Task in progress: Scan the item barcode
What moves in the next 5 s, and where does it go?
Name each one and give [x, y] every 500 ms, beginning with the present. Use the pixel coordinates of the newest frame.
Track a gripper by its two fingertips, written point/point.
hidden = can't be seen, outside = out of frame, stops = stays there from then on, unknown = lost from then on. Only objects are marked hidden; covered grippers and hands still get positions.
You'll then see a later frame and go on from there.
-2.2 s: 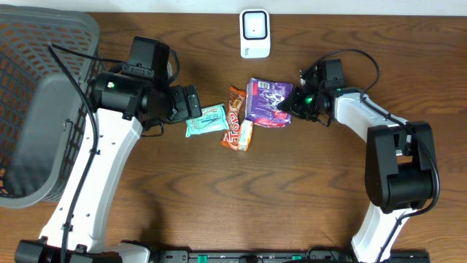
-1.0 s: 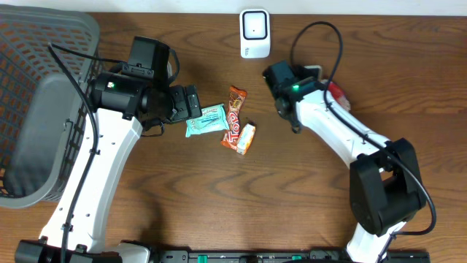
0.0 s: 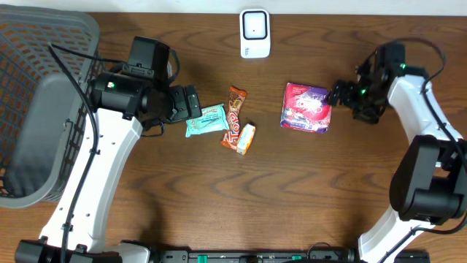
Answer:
purple and pink packet: [306, 107] [292, 94] [275, 60] [268, 12] [326, 20] [386, 59] [436, 107] [437, 107] [436, 103] [428, 82] [427, 77]
right gripper: [324, 101]/[333, 104] [303, 97]/[309, 100] [282, 71]/[286, 75] [274, 27]/[277, 30] [332, 31]/[335, 34] [388, 59]/[397, 74] [433, 93]/[449, 126] outside [442, 133]/[449, 144] [419, 97]/[426, 106] [412, 85]/[419, 92]

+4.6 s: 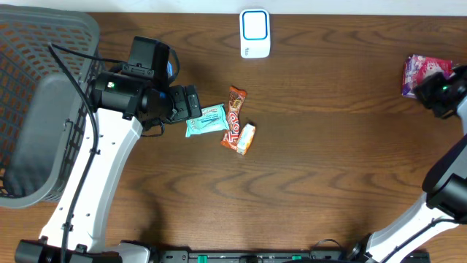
purple and pink packet: [427, 77] [427, 77] [428, 77] [430, 79] [432, 77] [436, 75] [442, 74] stops
right gripper: [414, 90]/[422, 99] [411, 83]/[418, 91] [409, 77]/[414, 83] [409, 81]/[416, 86] [416, 82]/[421, 86] [414, 80]/[419, 85] [411, 78]/[417, 83] [415, 76]/[421, 81] [358, 74]/[369, 84] [280, 100]/[292, 107] [238, 127]/[254, 133]

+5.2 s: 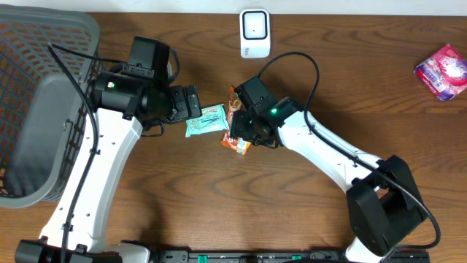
small orange and white pack: [246, 140] [253, 142] [259, 145] [265, 148] [266, 148] [268, 148] [265, 149] [258, 150] [250, 151] [248, 112] [270, 74]
right gripper: [232, 134]/[252, 140] [245, 138]/[260, 143] [257, 142]/[269, 147] [267, 146]/[276, 150] [269, 150]/[276, 153] [270, 151]/[275, 153] [268, 151]/[271, 153] [261, 151]/[264, 153] [255, 151]/[256, 153] [251, 115]/[253, 117] [271, 80]/[274, 83]

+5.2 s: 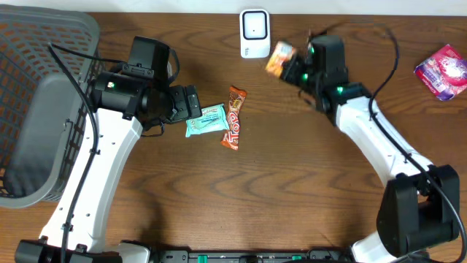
small orange and white pack: [281, 60] hidden hidden hidden hidden hidden [422, 95] stops
red-orange candy bar: [233, 118] [233, 118] [233, 118] [233, 118] [233, 118] [233, 118] [233, 118] [233, 118] [232, 120] [251, 120] [282, 119]
right gripper: [282, 67]/[285, 70] [279, 14]/[282, 17] [258, 1]/[263, 3] outside [387, 15]/[391, 16] [332, 49]/[344, 52] [278, 83]/[297, 88] [248, 103]/[266, 107] [235, 113]/[246, 115] [246, 115]/[256, 116] [275, 113]/[285, 113]

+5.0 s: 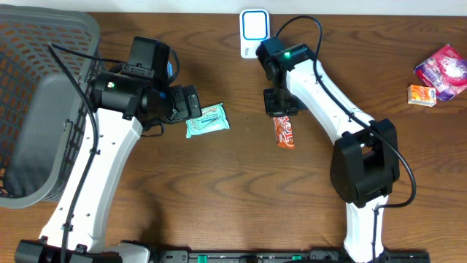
red-orange candy bar: [282, 119] [282, 119] [282, 119] [279, 117] [274, 111] [268, 116] [274, 121] [274, 121] [272, 124] stops
right gripper: [275, 113]/[285, 113] [270, 117]/[289, 115] [271, 123]/[286, 120] [275, 123]/[284, 120] [272, 114]/[277, 114] [269, 117]/[274, 120] [288, 122]/[295, 128] [276, 124]/[284, 128] [267, 120]/[278, 122] [263, 108]/[277, 109] [261, 110]/[278, 111]

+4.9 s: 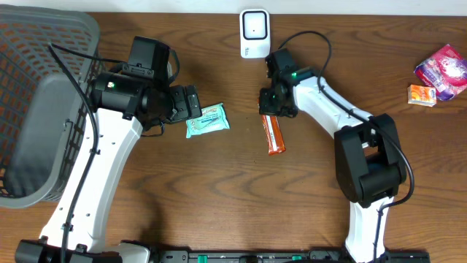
right gripper: [262, 110]/[276, 111] [258, 110]/[285, 110] [258, 131]/[276, 129] [260, 131]/[276, 127] [262, 130]/[276, 126] [263, 127]/[274, 124] [264, 123]/[273, 123] [265, 120]/[271, 121] [256, 130]/[276, 125] [261, 127]/[273, 124] [266, 124]/[273, 121]

